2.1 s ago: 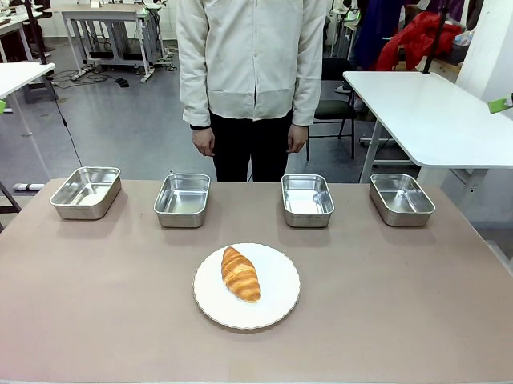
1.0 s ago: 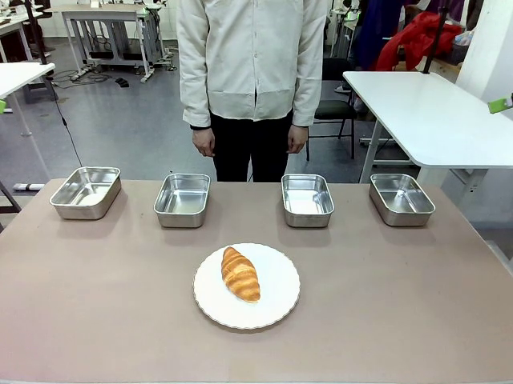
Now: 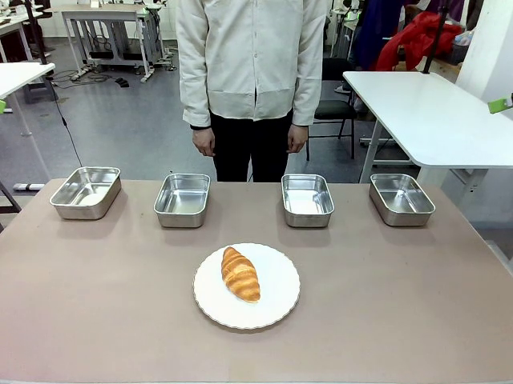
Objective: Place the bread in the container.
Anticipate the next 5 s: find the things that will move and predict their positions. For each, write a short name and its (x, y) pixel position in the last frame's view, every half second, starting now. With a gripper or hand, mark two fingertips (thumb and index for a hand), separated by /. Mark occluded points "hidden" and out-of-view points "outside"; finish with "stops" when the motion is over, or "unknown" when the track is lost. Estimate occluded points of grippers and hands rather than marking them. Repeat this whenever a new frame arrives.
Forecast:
hand on the left: (212, 150)/(212, 155) (212, 150)/(212, 155) (212, 150)/(212, 155) (212, 150)/(212, 155) (213, 150)/(213, 155) (213, 150)/(213, 155) (213, 150)/(213, 155) (213, 150)/(213, 155) (213, 150)/(213, 155) (213, 150)/(213, 155) (203, 156)/(199, 162)

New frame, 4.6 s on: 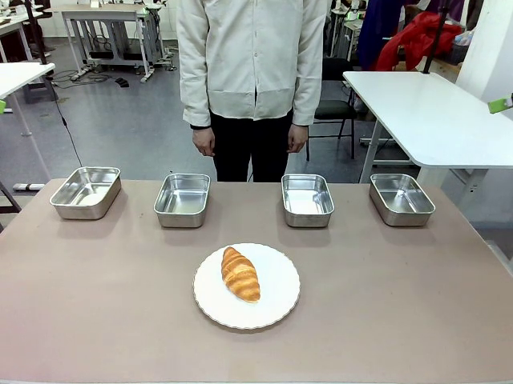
hand on the left: (212, 150)/(212, 155) (200, 157)/(196, 164) (194, 164)/(187, 172) (195, 167)/(188, 175) (195, 167)/(188, 174) (195, 165)/(188, 174) stops
hand on the right: (289, 148)/(289, 152) (294, 147)/(293, 151) (301, 147)/(300, 152) (314, 147)/(312, 152) (315, 149)/(314, 153) (304, 149)/(303, 154) (290, 148)/(289, 153) stops
robot's left gripper: (3, 108)/outside (3, 108)/outside (3, 108)/outside (3, 108)/outside (3, 108)/outside (14, 96)/(5, 94) (108, 83)/(78, 86) (192, 145)/(155, 153) (204, 160)/(168, 170) (205, 159)/(169, 169) (230, 189)/(189, 202)

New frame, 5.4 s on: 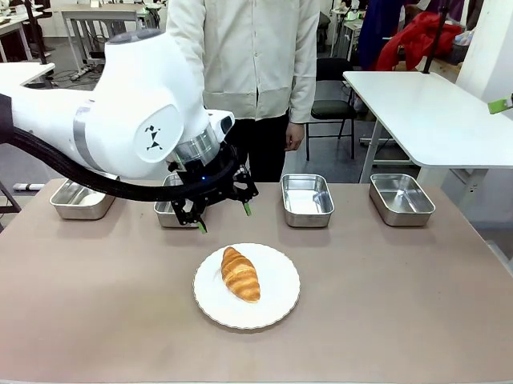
golden croissant: (240, 274) (240, 274) (240, 274) (240, 274) (240, 274) (240, 274) (241, 275) (244, 275) (244, 275) (210, 238) (174, 200)
robot's left gripper: (248, 214)/(206, 229) (249, 221)/(208, 236) (262, 242)/(222, 258) (268, 262)/(229, 275) (262, 272)/(222, 284) (260, 274)/(221, 286) (256, 279)/(225, 289) (255, 278)/(230, 286) (255, 279)/(230, 286) (234, 242)/(207, 248) (179, 198)/(152, 199)

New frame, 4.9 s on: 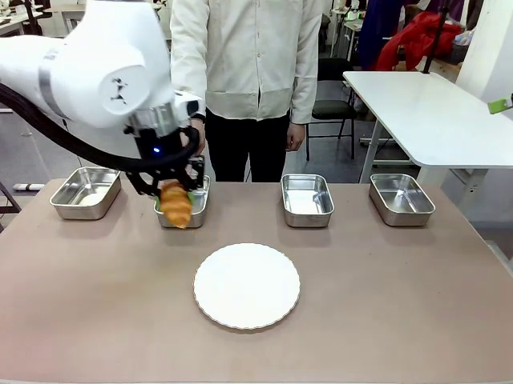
golden croissant: (175, 202) (173, 191) (173, 184) (174, 186) (175, 188) (178, 192) (181, 197) (184, 202) stops
hand on the left: (196, 159)/(190, 174) (196, 159)/(190, 174) (196, 159)/(190, 174) (196, 159)/(190, 174) (196, 159)/(190, 174) (196, 159)/(190, 174) (196, 159)/(190, 174) (196, 159)/(190, 174) (200, 155)/(194, 166) (203, 151)/(198, 159) (206, 147)/(202, 151)
robot's left gripper: (188, 202)/(161, 204) (179, 190)/(155, 190) (187, 186)/(165, 185) (188, 188)/(167, 188) (192, 190)/(166, 189) (194, 190)/(163, 189) (195, 188)/(164, 187) (196, 188)/(164, 187) (192, 180)/(159, 179) (169, 191)/(131, 187) (150, 226)/(110, 222)

